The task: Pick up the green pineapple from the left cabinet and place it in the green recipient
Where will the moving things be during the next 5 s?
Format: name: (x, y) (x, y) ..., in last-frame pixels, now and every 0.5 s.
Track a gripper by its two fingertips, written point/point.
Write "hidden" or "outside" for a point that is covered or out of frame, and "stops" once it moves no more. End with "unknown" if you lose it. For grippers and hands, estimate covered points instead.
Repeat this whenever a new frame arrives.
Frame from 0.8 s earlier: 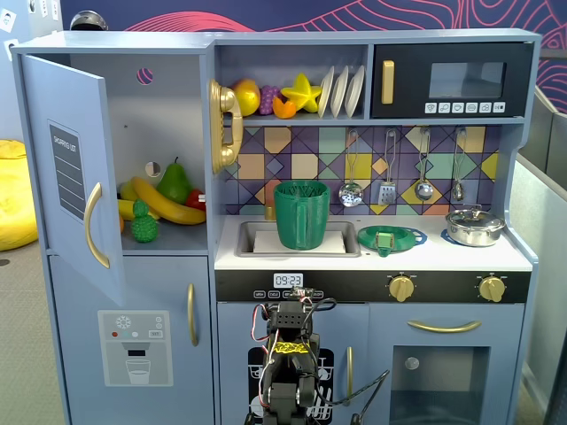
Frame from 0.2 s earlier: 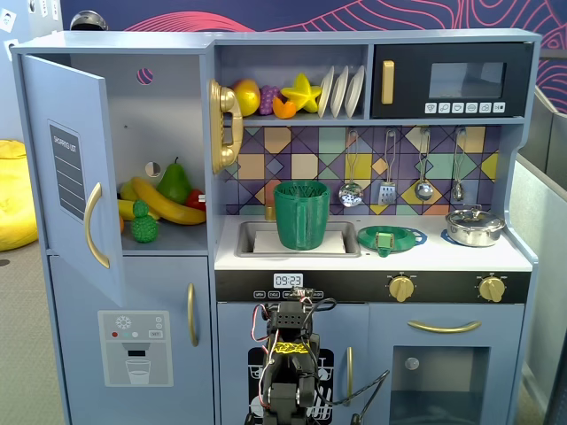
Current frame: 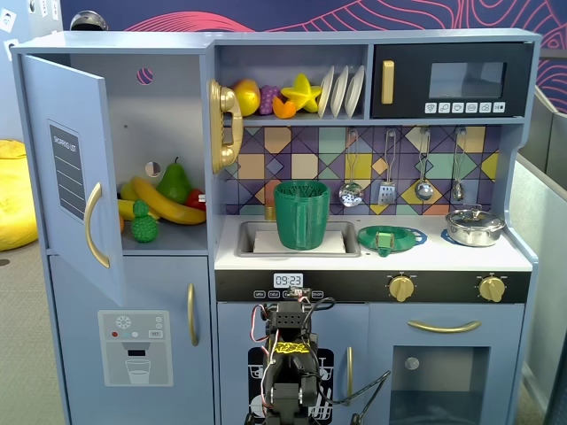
green toy pineapple: (144, 223) (144, 223) (144, 223) (144, 223) (144, 223) (143, 223) (143, 222) (147, 206) (168, 189) (239, 175) hidden
gripper: (293, 371)/(294, 371) (246, 341)/(267, 340) (178, 255)/(187, 251) (153, 204)/(168, 199) (163, 203)/(195, 195) (160, 218)/(192, 209) (150, 210)/(181, 202) (151, 204)/(159, 201) (156, 175)/(165, 171) (266, 163)/(275, 162) (312, 158)/(319, 158)

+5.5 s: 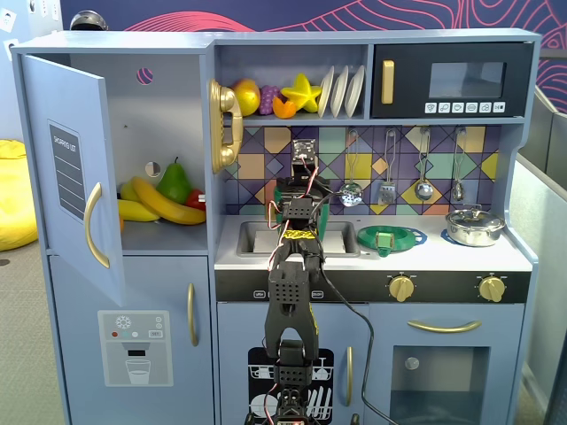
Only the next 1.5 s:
gripper: (313, 163)/(341, 162) (299, 182)/(325, 181) (302, 319)/(320, 322) (296, 370)/(310, 373)

